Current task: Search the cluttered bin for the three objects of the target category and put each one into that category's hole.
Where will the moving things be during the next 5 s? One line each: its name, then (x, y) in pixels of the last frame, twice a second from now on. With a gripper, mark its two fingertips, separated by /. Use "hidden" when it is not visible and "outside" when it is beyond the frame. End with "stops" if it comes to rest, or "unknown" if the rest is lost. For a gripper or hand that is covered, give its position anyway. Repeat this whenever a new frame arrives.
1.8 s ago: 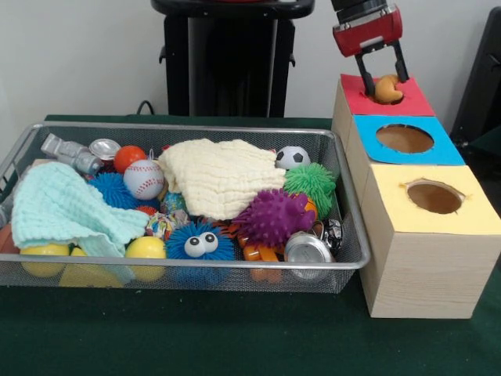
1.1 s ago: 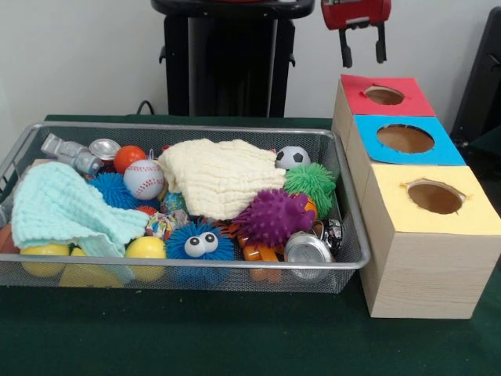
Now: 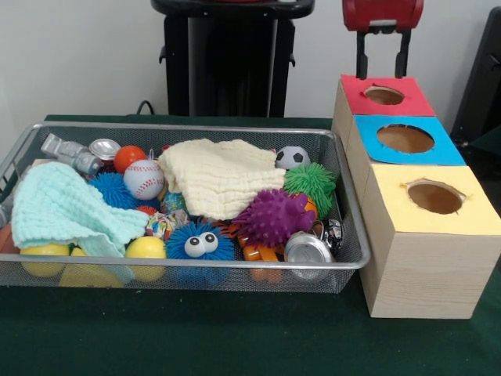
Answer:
gripper: (392, 75)/(365, 76) (360, 99)/(332, 99) (338, 124)/(311, 123) (325, 145)/(299, 144) (316, 167)/(291, 166) (312, 178)/(286, 177) (317, 188)/(290, 187) (315, 189)/(287, 187) (304, 200)/(277, 198) (313, 209)/(286, 208) (311, 208)/(285, 206)

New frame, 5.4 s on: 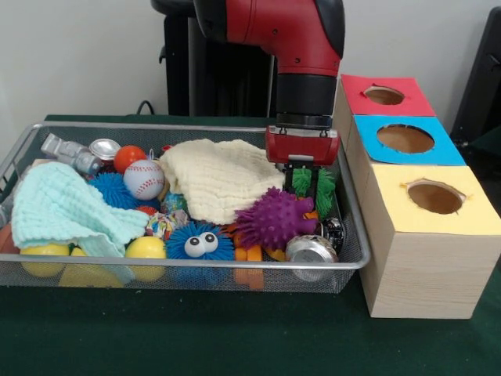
small orange basketball: (301, 218) (301, 218) (293, 195) (287, 154) (310, 124) (336, 109) (303, 118) (280, 141) (275, 148) stops
gripper: (302, 208)/(292, 208) (300, 209)/(291, 208) (294, 197)/(286, 196) (283, 152)/(274, 150) (306, 119)/(296, 117) (345, 96)/(336, 95) (309, 104)/(300, 103) (283, 118)/(270, 116) (282, 121)/(255, 118) (243, 124)/(217, 120) (205, 132)/(179, 129)

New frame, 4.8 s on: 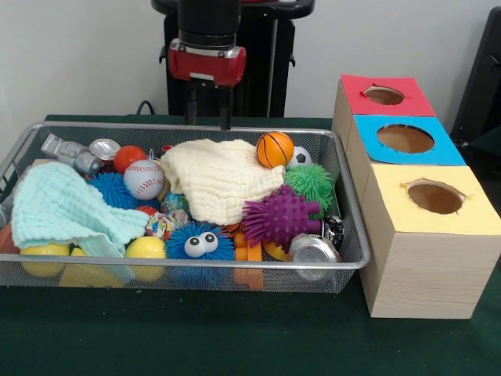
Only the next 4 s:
gripper: (211, 130)/(185, 126) (193, 146)/(166, 143) (183, 161)/(157, 160) (176, 164)/(149, 164) (161, 161)/(132, 162) (139, 166)/(107, 167) (102, 190)/(68, 192) (83, 214)/(50, 216) (84, 219)/(54, 220)

